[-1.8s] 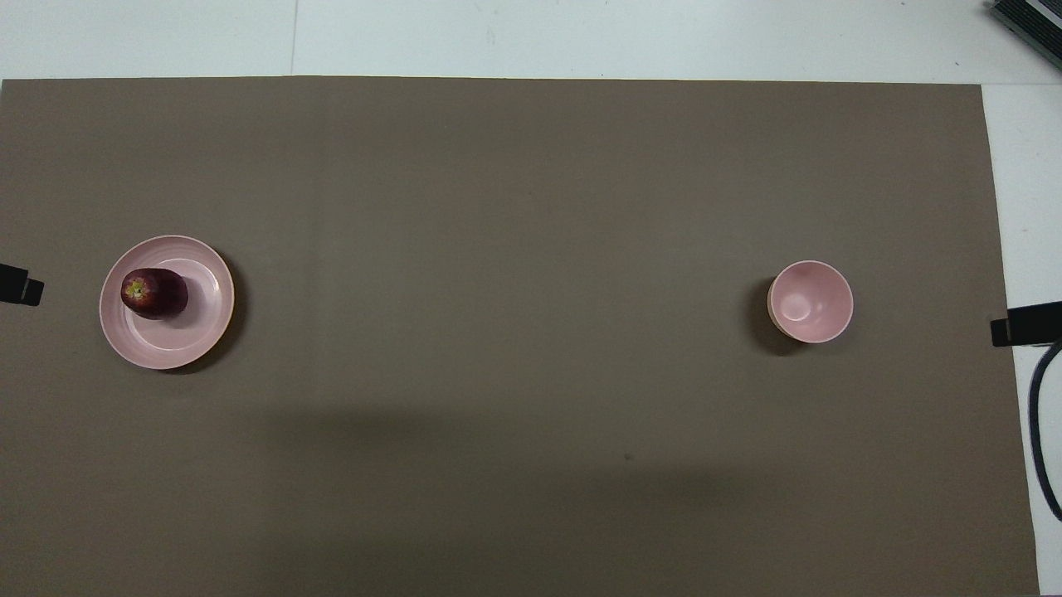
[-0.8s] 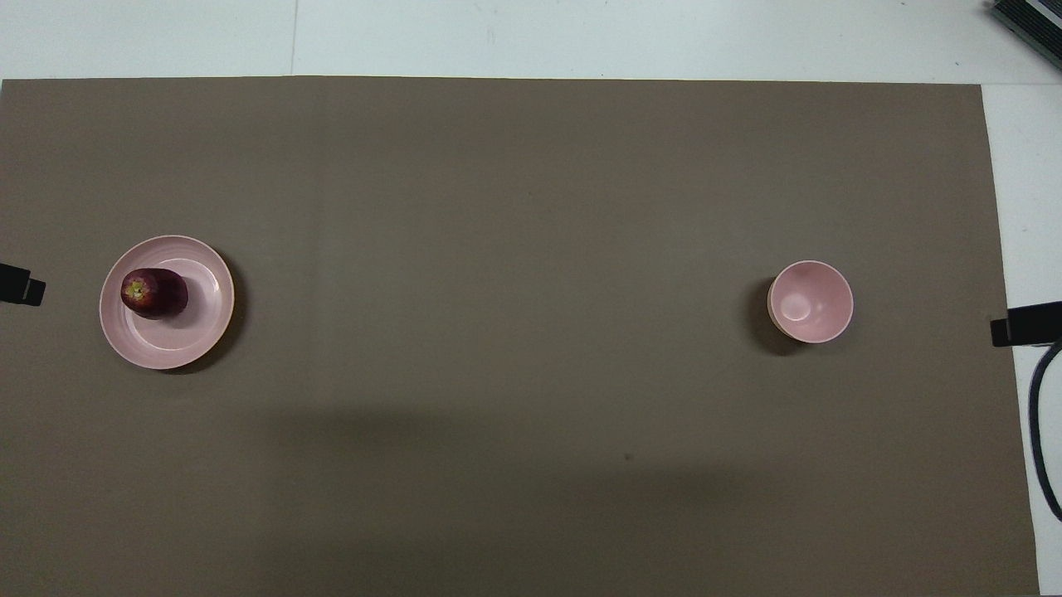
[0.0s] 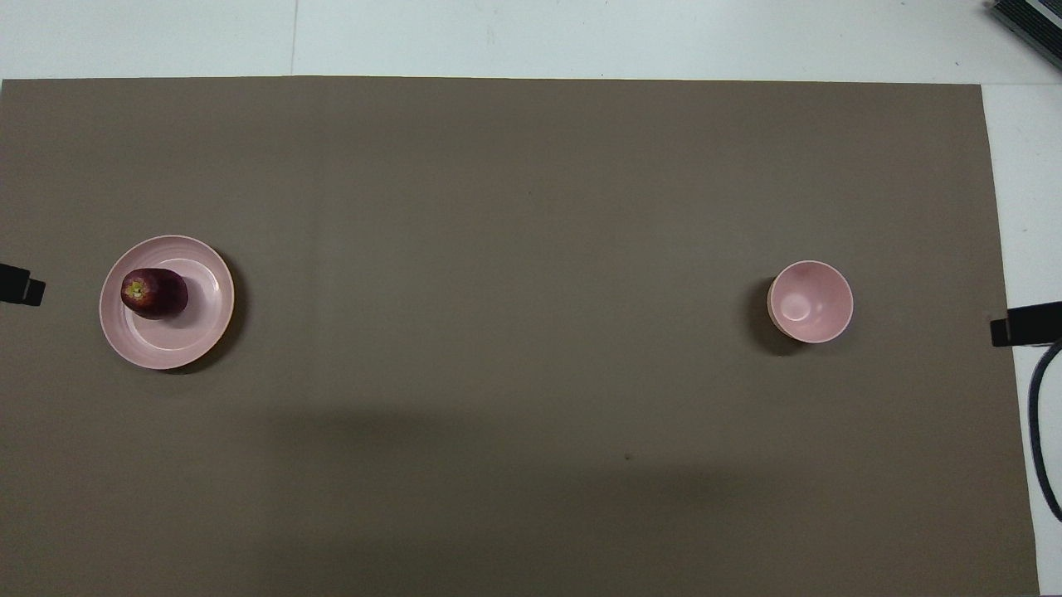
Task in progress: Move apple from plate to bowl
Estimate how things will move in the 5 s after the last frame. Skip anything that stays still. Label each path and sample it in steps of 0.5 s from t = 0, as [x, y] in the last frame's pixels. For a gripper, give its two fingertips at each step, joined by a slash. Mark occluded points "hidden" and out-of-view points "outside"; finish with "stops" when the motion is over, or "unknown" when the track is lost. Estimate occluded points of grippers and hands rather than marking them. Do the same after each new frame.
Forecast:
dark red apple: [154, 294] [154, 294] [154, 294] [154, 294] [154, 294] [154, 294] [154, 294] [154, 294] [155, 293] [157, 290] [188, 295]
robot's left gripper: [42, 295]/outside [45, 295]/outside [47, 290]/outside [72, 277]/outside [109, 283]/[30, 266] [127, 293]/[57, 274] [174, 301]/[116, 286] [171, 304]/[114, 287] [177, 299]/[121, 284] [179, 292]/[137, 286] [189, 292]/[145, 281]
robot's right gripper: outside/[1001, 334] outside/[1001, 337] outside/[999, 338] outside/[999, 338] outside/[999, 338] outside/[999, 338] outside/[999, 342] outside/[998, 359] stops

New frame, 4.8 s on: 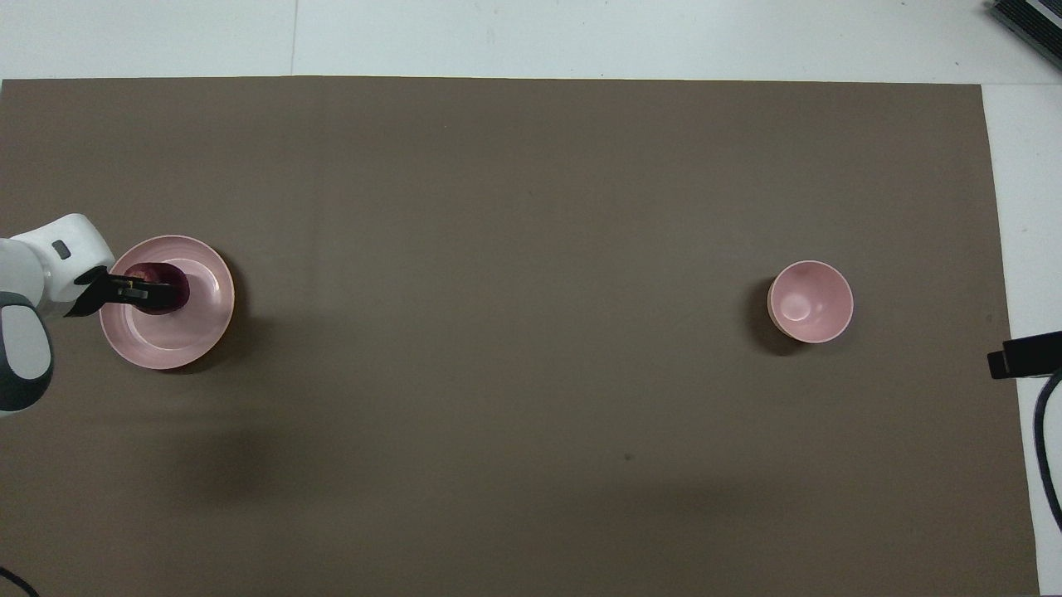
dark red apple: [158, 289] [224, 304] [293, 319] [403, 338] [510, 331] [585, 311] [610, 314] [621, 322] stops
robot's left gripper: [172, 285]/[129, 276] [248, 313]/[205, 299] [378, 335]/[336, 327] [485, 338]/[442, 340] [561, 322]/[519, 332] [600, 301]/[559, 314] [631, 315]/[588, 327] stops
robot's right gripper: outside/[999, 366] outside/[999, 366] [992, 368]/[908, 338] [879, 345]/[820, 278] [811, 361]/[765, 277] [732, 373]/[693, 293] [695, 358]/[661, 278] [662, 354]/[632, 274] [638, 359]/[608, 281] [628, 356]/[603, 291] [628, 356]/[603, 291]

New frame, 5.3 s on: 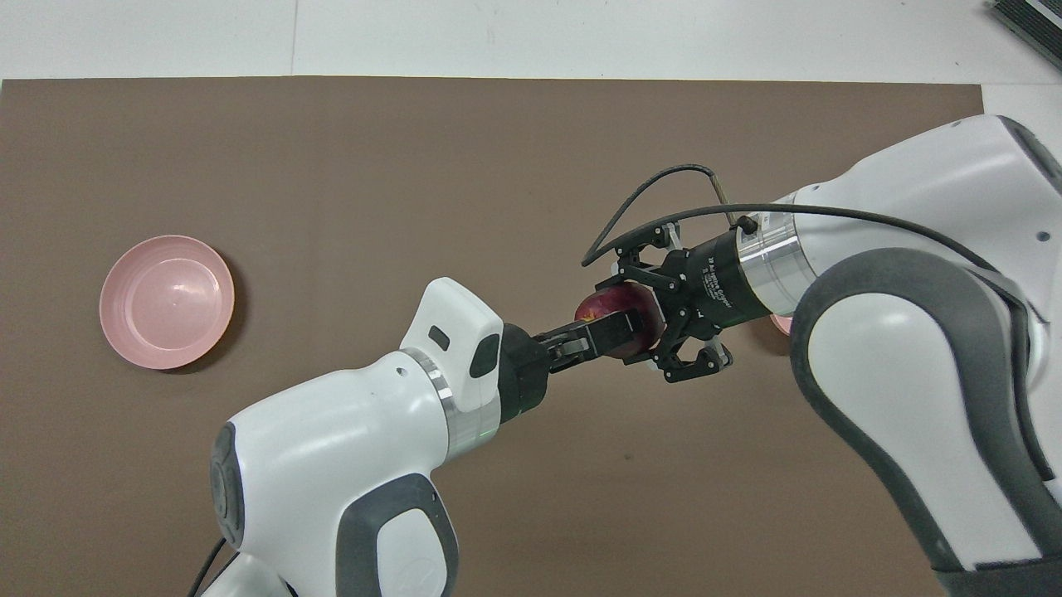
dark red apple: [619, 320] [634, 325] [706, 350] [782, 326] [819, 313] [816, 309] [810, 306] stops
robot's left gripper: [635, 310]/[578, 329] [608, 301]/[553, 324] [523, 335]/[465, 351] [411, 354]/[344, 357] [298, 310]/[226, 310] [214, 284]/[131, 282] [135, 300]/[44, 292] [132, 314]/[41, 304] [121, 313]/[28, 304] [109, 313]/[16, 305] [102, 311]/[8, 303]
robot's right gripper: [629, 355]/[604, 291] [661, 364]/[629, 302] [724, 374]/[677, 325] [796, 329]/[740, 305] [841, 307]/[789, 297] [837, 307]/[788, 297] [838, 303]/[790, 294] [835, 300]/[788, 290] [832, 302]/[784, 293] stops

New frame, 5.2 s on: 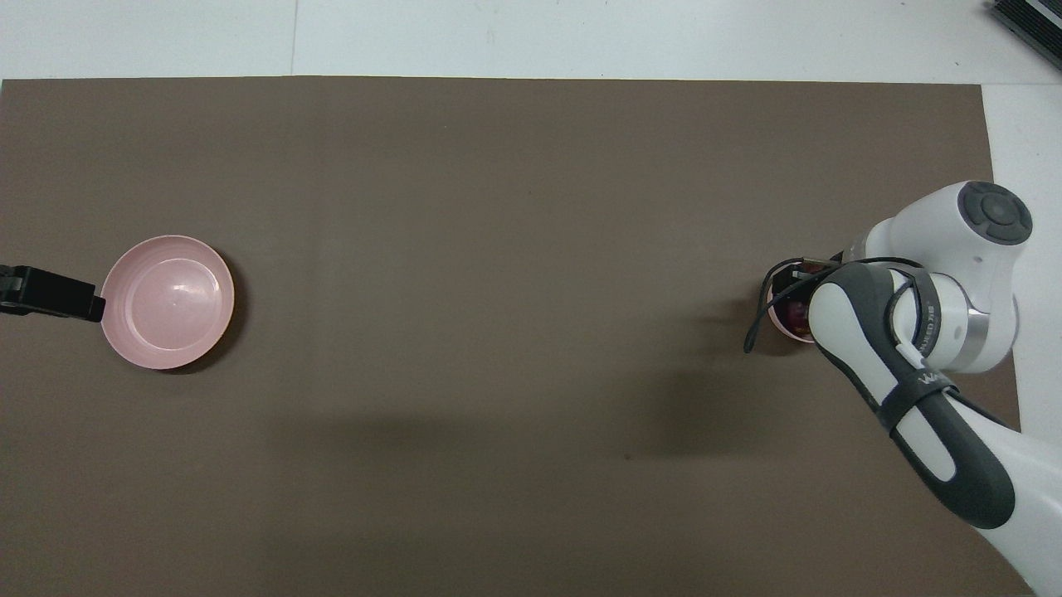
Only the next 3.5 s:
robot's right gripper: [826, 306]/[780, 297] [829, 306]/[779, 296] [835, 303]/[778, 292] [878, 275]/[813, 267] [952, 273]/[874, 268] [1037, 287]/[942, 281] outside/[981, 291] outside/[981, 295]

